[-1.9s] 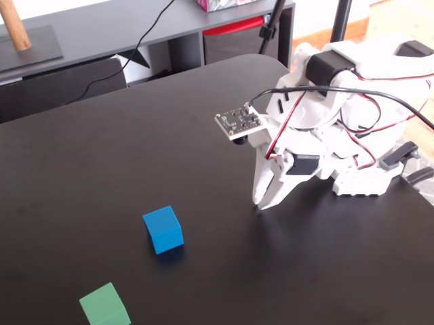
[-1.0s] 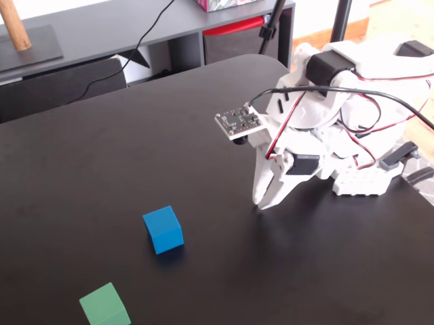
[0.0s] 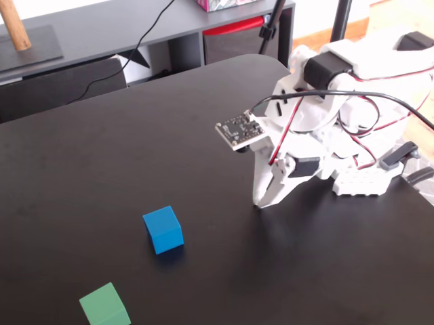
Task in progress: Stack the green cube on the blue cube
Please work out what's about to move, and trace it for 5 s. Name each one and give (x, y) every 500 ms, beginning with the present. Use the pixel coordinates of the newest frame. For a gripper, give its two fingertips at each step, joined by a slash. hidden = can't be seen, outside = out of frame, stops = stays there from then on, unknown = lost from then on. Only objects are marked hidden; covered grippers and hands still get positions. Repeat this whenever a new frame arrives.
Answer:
green cube: (106, 312) (106, 312) (106, 312) (106, 312) (106, 312) (106, 312) (106, 312) (106, 312) (106, 312) (106, 312) (102, 303)
gripper: (264, 204)/(264, 204) (255, 186)/(255, 186) (203, 196)/(203, 196) (149, 244)/(149, 244) (123, 288)/(123, 288) (114, 278)/(130, 316) (84, 282)/outside (101, 286)/outside (114, 300)/outside (101, 306)/outside (102, 306)/outside

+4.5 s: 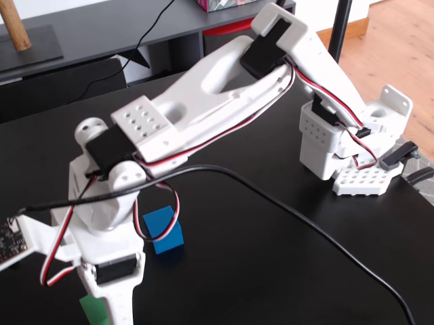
green cube: (106, 312) (102, 303) (99, 293) (99, 270) (120, 200) (137, 196) (154, 192) (162, 206) (157, 209) (158, 211) (158, 212)
gripper: (101, 306)/outside (102, 306)/outside (106, 304)/(110, 324) (92, 273)/(97, 293) (114, 201)/(121, 216) (133, 186)/(138, 200) (148, 192)/(153, 207) (156, 205)/(162, 220) (151, 208)/(156, 223) (154, 212)/(159, 226) (146, 210)/(159, 246)

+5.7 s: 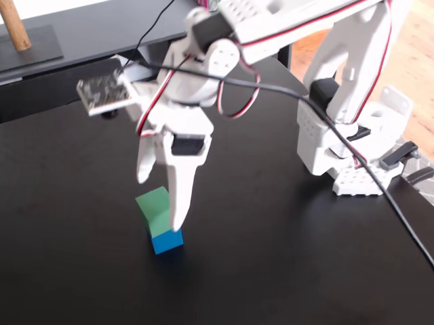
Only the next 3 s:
gripper: (144, 187)/(159, 226) (152, 131)/(155, 138) (195, 133)/(195, 133) (220, 187)/(220, 187) (242, 200)/(242, 200) (259, 199)/(259, 199) (260, 199)/(260, 199)

